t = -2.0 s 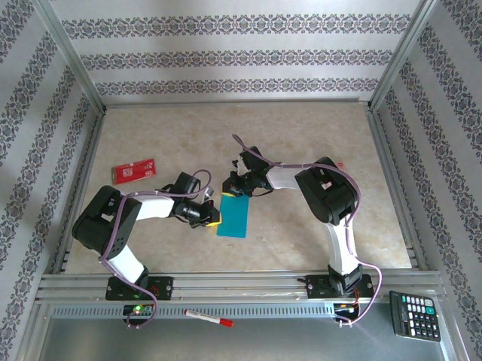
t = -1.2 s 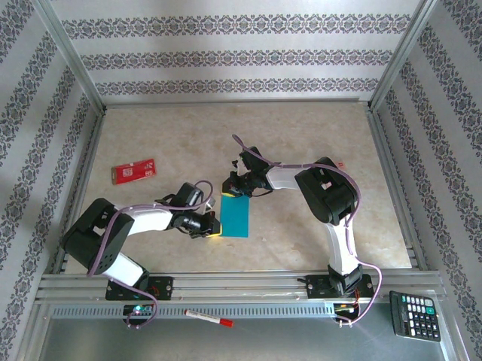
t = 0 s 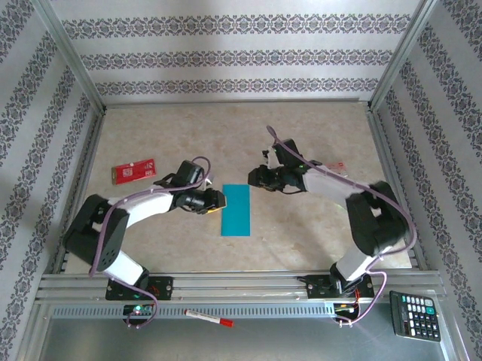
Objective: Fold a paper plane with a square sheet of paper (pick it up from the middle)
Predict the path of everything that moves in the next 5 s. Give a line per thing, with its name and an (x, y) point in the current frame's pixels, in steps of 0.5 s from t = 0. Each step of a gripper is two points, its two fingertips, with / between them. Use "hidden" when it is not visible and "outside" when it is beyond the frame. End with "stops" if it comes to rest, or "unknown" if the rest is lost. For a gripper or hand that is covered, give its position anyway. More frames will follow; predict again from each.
robot's right gripper: (248, 183)/(253, 185) (249, 208)/(259, 209) (239, 226)/(248, 228) (239, 230)/(249, 232) (235, 226)/(245, 228) (231, 222)/(241, 224) (231, 220)/(241, 222) (231, 221)/(242, 223) (232, 221)/(243, 223) (232, 217)/(243, 218) (239, 209)/(244, 210)

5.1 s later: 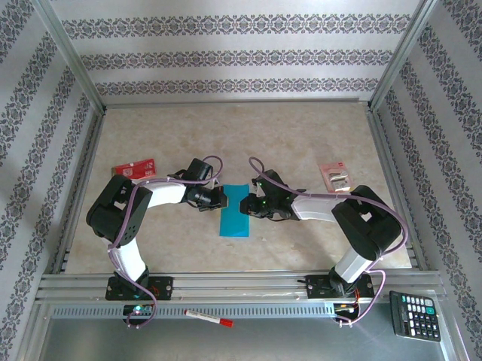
robot's left gripper: (226, 206)/(226, 206) (220, 202)/(228, 200) (228, 221)/(241, 233) (236, 220)/(242, 227) (240, 223)/(240, 223) (241, 223)/(241, 223) (240, 223)/(240, 223) (240, 224)/(240, 224) (239, 224)/(239, 224) (238, 222)/(238, 222) (234, 220)/(234, 220)
robot's right gripper: (240, 209)/(244, 210) (243, 209)/(243, 209) (242, 208)/(242, 208) (241, 210)/(241, 210) (242, 209)/(242, 209) (253, 194)/(262, 201) (259, 190)/(264, 193) (247, 191)/(247, 191) (240, 199)/(240, 199) stops

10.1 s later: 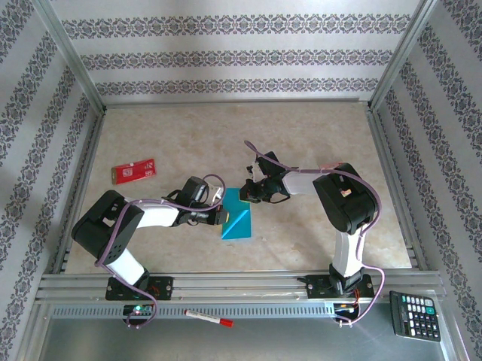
robot's right gripper: (240, 200)/(240, 200) (240, 199)/(242, 200) (247, 193)/(250, 194) (234, 224)/(234, 224) (221, 229)/(221, 229) (222, 231)/(222, 231) (223, 232)/(223, 232) (222, 234)/(222, 234) stops

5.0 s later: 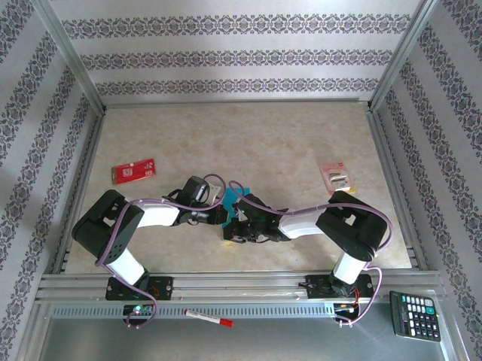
robot's right gripper: (223, 237)/(223, 237) (221, 237)/(221, 237) (222, 236)/(222, 236) (223, 236)/(223, 236) (231, 215)/(231, 215) (236, 219)/(236, 219) (238, 213)/(238, 213) (244, 211)/(244, 211) (232, 217)/(232, 217) (236, 219)/(236, 219) (236, 219)/(236, 219)

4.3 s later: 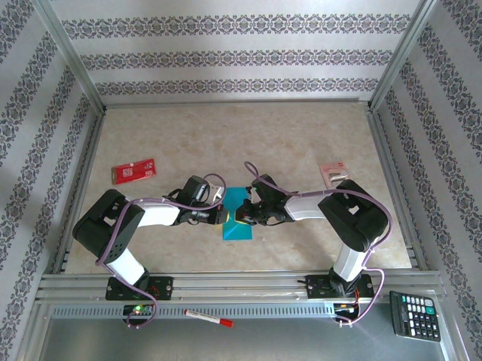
robot's left gripper: (228, 218)/(228, 218) (227, 217)/(230, 217) (225, 220)/(226, 220) (229, 235)/(230, 235) stops
robot's right gripper: (236, 219)/(236, 219) (236, 219)/(236, 219) (236, 219)/(236, 219) (236, 219)/(236, 219) (236, 219)/(236, 219) (237, 215)/(237, 215) (229, 225)/(229, 225) (229, 229)/(229, 229) (230, 228)/(230, 228) (233, 226)/(233, 226) (241, 220)/(241, 220)

